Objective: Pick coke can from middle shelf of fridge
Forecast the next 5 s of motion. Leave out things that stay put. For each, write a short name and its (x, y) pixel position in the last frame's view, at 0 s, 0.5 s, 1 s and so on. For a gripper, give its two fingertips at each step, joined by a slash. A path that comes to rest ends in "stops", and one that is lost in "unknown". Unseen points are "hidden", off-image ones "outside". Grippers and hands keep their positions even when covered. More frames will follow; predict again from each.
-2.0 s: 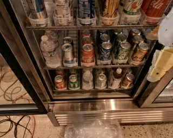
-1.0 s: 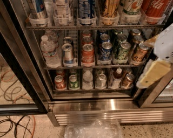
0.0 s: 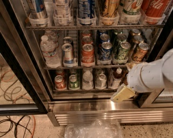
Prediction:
robot gripper with yellow fingers: (111, 100)/(126, 64) (105, 97)/(126, 65) (100, 96)/(125, 67) (96, 96)/(123, 69) (92, 99)/(123, 74) (87, 97)/(125, 78) (83, 92)/(125, 78) (82, 92)/(124, 79) (80, 94)/(121, 84) (75, 95)/(114, 91) (73, 94)/(109, 92)

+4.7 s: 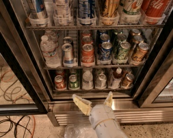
robot gripper with yellow fingers: (74, 95)/(111, 92) (73, 94)/(108, 92) (71, 92)/(107, 89) (70, 89)/(107, 86) (71, 87)/(108, 84) (71, 86)/(108, 83) (70, 83)/(107, 77) (69, 80)/(106, 73) (69, 75)/(106, 68) (69, 71)/(105, 63) (74, 68)/(100, 62)

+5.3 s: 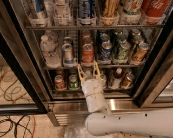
red Coca-Cola can: (88, 54) (88, 54) (88, 54) (88, 54) (88, 54) (88, 54) (88, 54) (88, 54) (88, 52) (88, 50) (88, 46)
robot gripper with yellow fingers: (79, 64)/(95, 61) (78, 64)/(95, 61) (76, 63)/(97, 59) (76, 61)/(97, 56) (75, 58)/(96, 53) (77, 55)/(96, 51) (80, 53)/(96, 50) (80, 52)/(96, 49) (80, 51)/(96, 48) (81, 49)/(96, 46) (81, 45)/(96, 42)

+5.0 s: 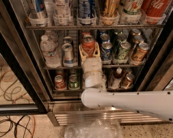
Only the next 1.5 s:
red Coca-Cola can: (88, 46) (88, 50) (88, 54) (88, 57)
robot gripper with yellow fingers: (81, 45)/(96, 42) (79, 48)/(96, 45) (79, 52)/(96, 49) (79, 55)/(96, 52)

